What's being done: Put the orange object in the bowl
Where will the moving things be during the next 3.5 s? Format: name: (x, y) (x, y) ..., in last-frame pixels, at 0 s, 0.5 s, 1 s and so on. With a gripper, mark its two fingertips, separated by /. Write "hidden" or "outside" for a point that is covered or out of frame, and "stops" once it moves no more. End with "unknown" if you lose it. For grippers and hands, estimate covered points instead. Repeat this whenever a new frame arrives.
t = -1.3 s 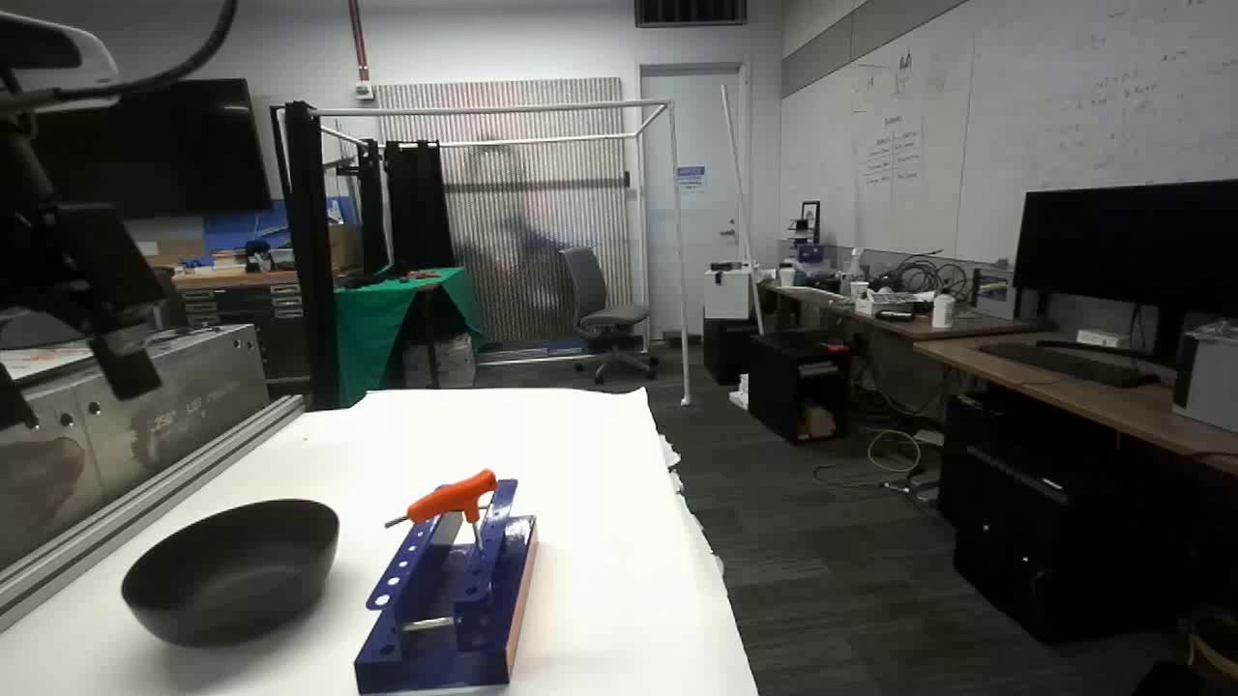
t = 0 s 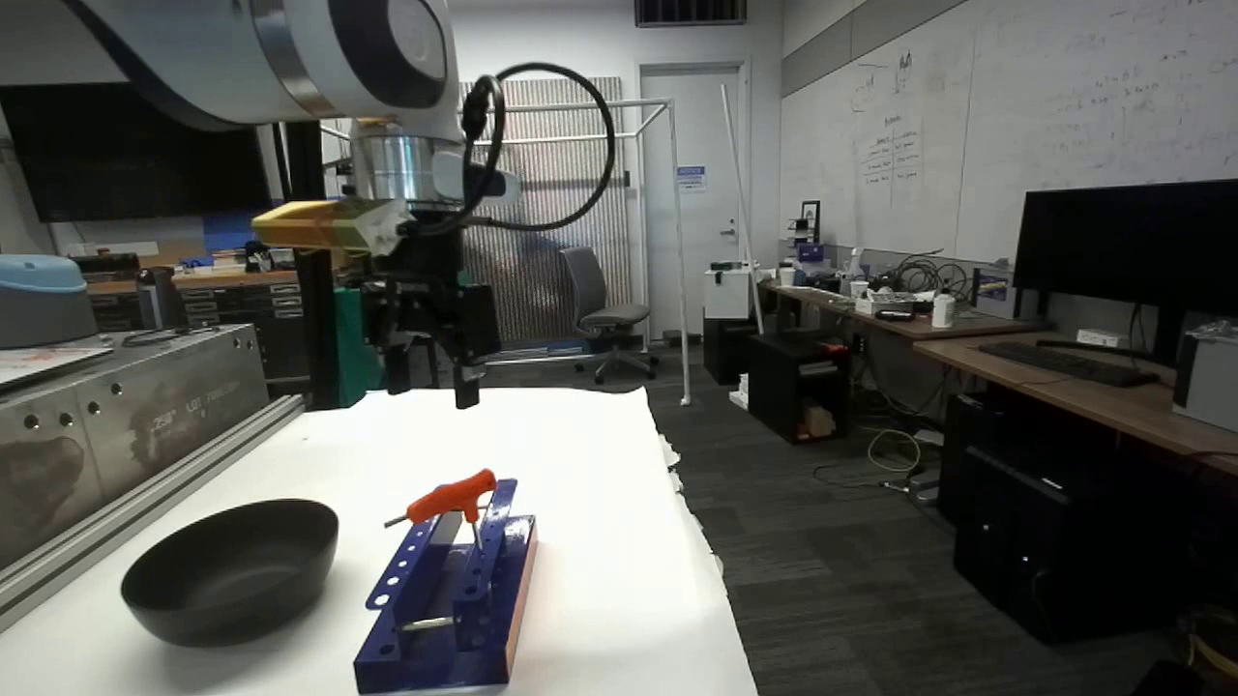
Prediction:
orange T-handle hex key: (455, 505) (455, 505) (455, 505) (455, 505) (445, 470) (318, 332) (289, 390) (269, 456)
robot gripper: (399, 392)/(468, 406) (439, 428)/(501, 450) (445, 472)/(499, 503) (465, 503)/(485, 521) (460, 474)/(476, 487) (335, 334)/(355, 346) (309, 388)/(322, 402) (290, 450)/(298, 468)

